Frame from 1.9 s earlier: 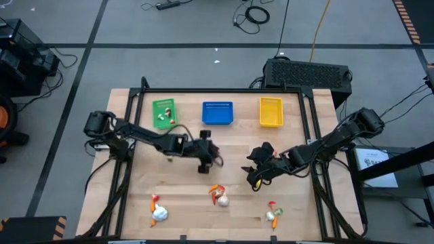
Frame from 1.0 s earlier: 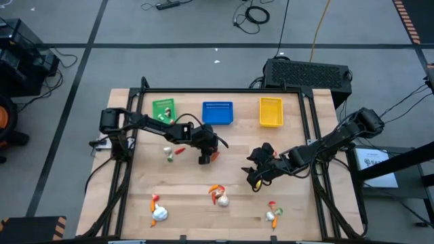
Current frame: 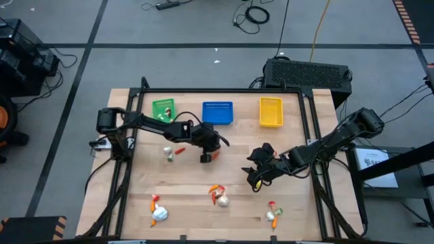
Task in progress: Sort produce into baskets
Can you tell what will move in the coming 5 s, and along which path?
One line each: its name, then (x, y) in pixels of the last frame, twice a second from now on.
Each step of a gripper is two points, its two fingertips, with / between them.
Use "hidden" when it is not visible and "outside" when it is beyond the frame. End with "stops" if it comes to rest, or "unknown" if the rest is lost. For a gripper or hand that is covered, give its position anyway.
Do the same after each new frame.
robot's left gripper: (219, 145)/(218, 147) (204, 132)/(204, 135) (179, 110)/(179, 113) (170, 105)/(171, 107) (166, 107)/(167, 109) (164, 107)/(168, 112) (179, 120)/(181, 125) (203, 137)/(202, 143) (202, 152)/(202, 160) stops
robot's right gripper: (243, 168)/(247, 159) (244, 171)/(249, 162) (243, 169)/(248, 161) (244, 174)/(250, 165) (244, 173)/(249, 165) (244, 172)/(249, 163) (243, 170)/(249, 161) (243, 171)/(248, 162) (263, 159)/(271, 154) (269, 153)/(278, 149) (271, 152)/(279, 150)

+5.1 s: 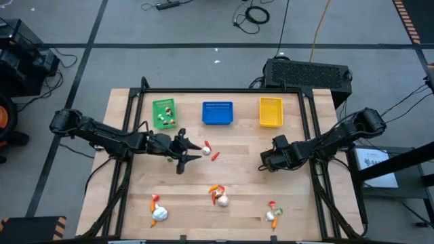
pink-capped mushroom: hidden hidden (254, 146) (252, 150) (248, 157) (245, 164) (244, 168) (244, 170) hidden hidden hidden
robot's left gripper: (201, 149)/(201, 157) (201, 150)/(201, 157) (205, 155)/(205, 162) (220, 165)/(219, 173) (221, 161)/(220, 169) (234, 168)/(233, 175) (243, 160)/(242, 172) (245, 162)/(244, 174) (244, 164)/(243, 173) (235, 155)/(234, 164) (204, 140)/(204, 150)
robot's right gripper: (271, 152)/(278, 149) (273, 150)/(274, 150) (268, 145)/(268, 145) (242, 149)/(242, 149) (240, 156)/(240, 156) (242, 156)/(242, 156) (248, 155)/(248, 155) (249, 155)/(249, 155) (249, 155)/(249, 155) (258, 148)/(258, 148) (258, 143)/(258, 143)

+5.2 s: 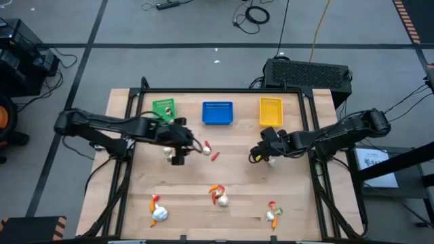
pink-capped mushroom: hidden (258, 157) hidden hidden hidden (226, 153) (223, 154) (221, 155) (220, 155) stops
robot's left gripper: (194, 139)/(194, 149) (197, 143)/(197, 153) (198, 144)/(198, 154) (198, 144)/(198, 154) (200, 145)/(200, 155) (210, 157)/(209, 168) (217, 160)/(216, 171) (221, 152)/(222, 162) (221, 149)/(222, 160) stops
robot's right gripper: (258, 144)/(259, 143) (256, 147)/(263, 143) (253, 153)/(260, 148) (254, 151)/(259, 148) (255, 151)/(255, 150) (226, 151)/(227, 151) (223, 155)/(223, 154) (223, 155)/(223, 155) (222, 153)/(222, 153) stops

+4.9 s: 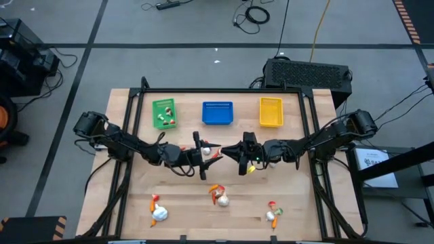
pink-capped mushroom: (220, 151) (220, 151) (220, 150) (194, 138) hidden hidden hidden hidden hidden (169, 119) (169, 119)
robot's left gripper: (221, 146)/(223, 157) (222, 148)/(223, 155) (222, 147)/(222, 151) (201, 140)/(202, 144) (167, 113)/(170, 115) (164, 112)/(169, 115) (168, 114)/(173, 119) (194, 158)/(192, 165) (203, 192)/(200, 200) (220, 190)/(217, 198) (221, 181)/(220, 189)
robot's right gripper: (222, 150)/(222, 149) (222, 150)/(222, 149) (221, 151)/(222, 148) (220, 150)/(223, 141) (220, 146)/(223, 137) (219, 145)/(221, 136) (219, 147)/(221, 139) (219, 148)/(221, 140) (220, 152)/(220, 144) stops

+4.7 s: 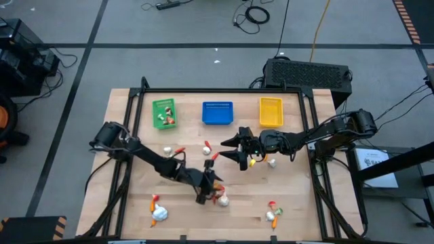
robot's left gripper: (223, 182)/(221, 190) (221, 182)/(219, 190) (223, 182)/(221, 189) (223, 182)/(221, 189) (225, 184)/(223, 191) (226, 183)/(223, 191) (226, 183)/(224, 190) (225, 179)/(224, 182) (185, 139)/(185, 141) (162, 111)/(163, 113) (159, 110)/(163, 116)

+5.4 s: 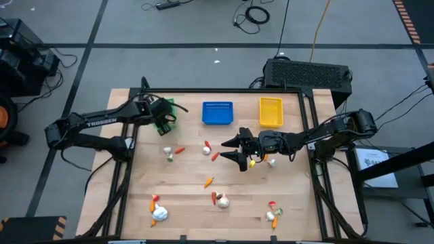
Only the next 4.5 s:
robot's left gripper: (161, 111)/(165, 117) (172, 140)/(174, 147) (172, 154)/(172, 162) (172, 154)/(172, 162) (171, 155)/(170, 162) (171, 156)/(170, 161) (173, 156)/(173, 158) (176, 131)/(176, 133) (164, 112)/(165, 115) (162, 109)/(165, 116)

